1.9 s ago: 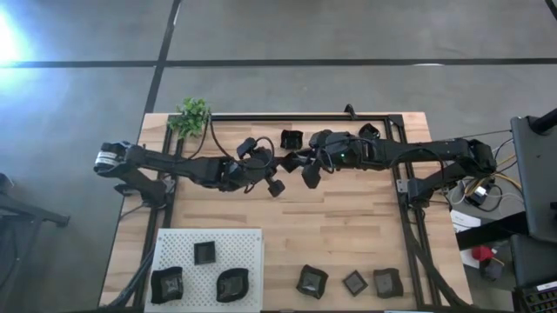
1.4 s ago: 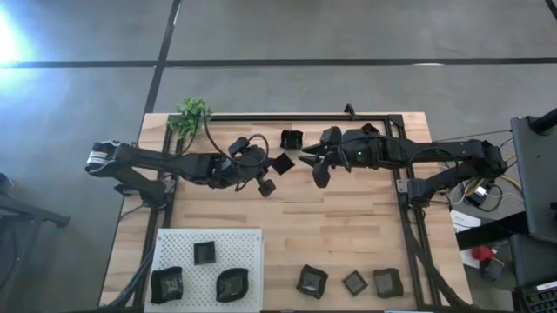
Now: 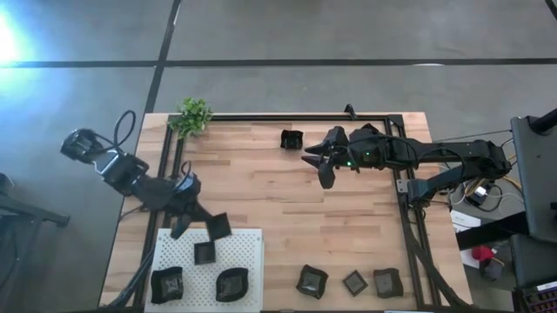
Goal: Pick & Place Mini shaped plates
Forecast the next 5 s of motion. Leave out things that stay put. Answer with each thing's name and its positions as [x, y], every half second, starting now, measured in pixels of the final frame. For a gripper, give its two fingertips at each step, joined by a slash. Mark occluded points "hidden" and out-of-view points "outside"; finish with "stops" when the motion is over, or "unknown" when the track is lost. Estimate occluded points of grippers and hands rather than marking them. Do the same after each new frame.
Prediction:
small black square plate: [218, 226] [210, 242] [205, 251] stops
robot's left gripper: [212, 219]/[212, 219] [200, 236]/[200, 236] [201, 245]/[201, 245] [198, 243]/[198, 243] [199, 243]/[199, 243] [199, 243]/[199, 243] [198, 241]/[199, 245] [206, 224]/[207, 228] [215, 199]/[217, 203] [217, 193]/[219, 196] [217, 191]/[219, 195]
robot's right gripper: [302, 158]/[304, 151] [302, 158]/[304, 151] [302, 158]/[304, 151] [302, 158]/[304, 151] [302, 158]/[304, 151] [302, 158]/[304, 151] [301, 158]/[304, 151] [302, 152]/[305, 146] [299, 140]/[304, 137] [303, 137]/[309, 136] [294, 140]/[299, 139]

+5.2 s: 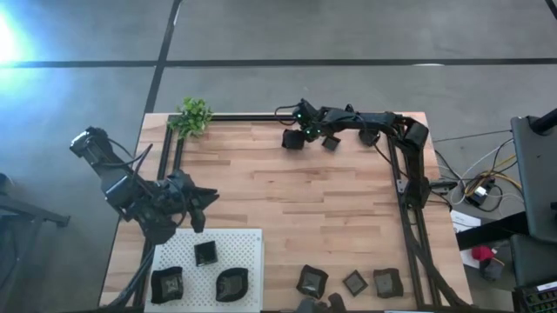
black wavy-edged plate: [292, 139] [293, 139] [293, 139] [292, 140] [287, 136] [283, 139] [277, 145] [272, 148] stops
robot's left gripper: [217, 191]/[219, 195] [217, 191]/[219, 195] [217, 191]/[219, 195] [217, 192]/[219, 195] [217, 191]/[219, 195] [223, 179]/[226, 184] [237, 165]/[241, 169] [250, 157]/[254, 161] [250, 147]/[255, 149] [250, 144]/[255, 146] [253, 144]/[253, 144]
robot's right gripper: [294, 141]/[300, 139] [302, 138]/[308, 136] [299, 143]/[305, 142] [300, 143]/[300, 143] [299, 131]/[299, 131] [292, 135]/[292, 135] [285, 140]/[285, 140] [279, 141]/[279, 141] stops

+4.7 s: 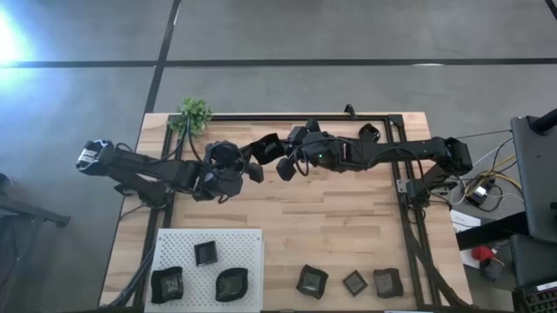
black wavy-edged plate: [268, 149] [267, 149] [267, 151] [265, 152] [250, 171] [221, 215] [193, 250] [174, 276] [167, 284] stops
robot's left gripper: [252, 145]/[253, 145] [253, 144]/[253, 144] [254, 145]/[254, 145] [253, 145]/[253, 145] [245, 150]/[245, 150] [223, 199]/[223, 199] [201, 231]/[201, 231] [180, 261]/[180, 261] [170, 263]/[170, 263] [173, 265]/[173, 265] [172, 267]/[172, 268]
robot's right gripper: [276, 142]/[276, 142] [277, 142]/[277, 142] [275, 146]/[278, 141] [279, 149]/[284, 141] [291, 153]/[295, 144] [297, 153]/[301, 143] stops

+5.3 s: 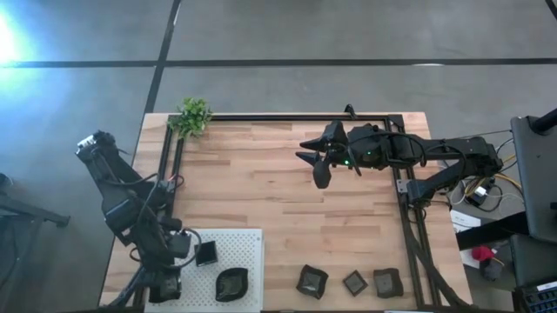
black leaf-shaped plate: [369, 135] [369, 135] [369, 135] [369, 135] [369, 135] [369, 135] [369, 135] [368, 133] [352, 133] [331, 134] [301, 155]
robot's left gripper: [172, 265]/[170, 270] [177, 255]/[175, 260] [206, 218]/[206, 223] [210, 207]/[211, 212] [212, 200]/[213, 205] [212, 198]/[214, 203] [212, 198]/[214, 203] [212, 198]/[214, 203] [214, 197]/[215, 202] [235, 185]/[237, 190] [265, 178]/[265, 183]
robot's right gripper: [296, 154]/[300, 146] [297, 151]/[301, 143] [326, 148]/[331, 145] [348, 142]/[356, 140] [357, 141]/[364, 140] [358, 143]/[365, 142] [360, 145]/[365, 144] [365, 140]/[365, 140] [355, 141]/[355, 141] [334, 146]/[334, 146] [308, 167]/[308, 167]

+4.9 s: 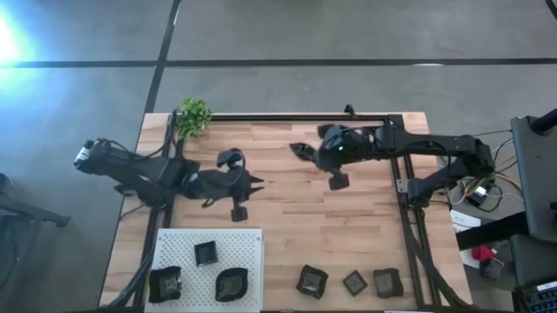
black leaf-shaped plate: [304, 152] [292, 165] [287, 171] [288, 171] [288, 172] [289, 172] [288, 173] [283, 174] [259, 186] [238, 222] [232, 253]
robot's left gripper: [262, 182]/[263, 187] [271, 175]/[271, 180] [275, 177]/[276, 182] [279, 176]/[279, 181] [277, 178]/[277, 182] [280, 180]/[280, 184] [280, 183]/[280, 183] [278, 185]/[278, 185] [260, 194]/[260, 194] [239, 227]/[239, 227] [232, 263]/[232, 263]
robot's right gripper: [312, 163]/[312, 163] [297, 178]/[297, 178] [298, 179]/[298, 179] [298, 180]/[298, 180] [298, 180]/[298, 179] [298, 179]/[298, 179] [297, 179]/[297, 179] [298, 183]/[295, 177] [303, 178]/[300, 171] [310, 172]/[308, 167] [314, 165]/[313, 160]

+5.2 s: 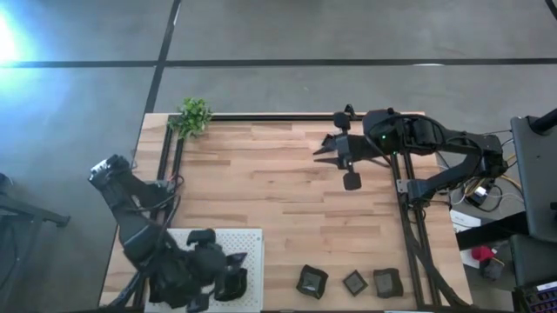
black leaf-shaped plate: [231, 264] [231, 277] stops
robot's left gripper: [226, 276]/[226, 276] [222, 289]/[222, 289] [222, 290]/[222, 290] [223, 289]/[223, 289] [223, 287]/[223, 291] [223, 286]/[223, 292] [227, 262]/[227, 268] [233, 226]/[235, 232] [239, 207]/[242, 212] [242, 199]/[244, 204] [242, 199]/[245, 204]
robot's right gripper: [314, 161]/[314, 156] [312, 155]/[312, 150] [312, 155]/[312, 150] [312, 155]/[312, 151] [312, 155]/[312, 150] [312, 155]/[312, 151] [315, 142]/[315, 137] [326, 128]/[328, 126] [343, 131]/[345, 130] [344, 138]/[347, 137] [334, 135]/[336, 134]

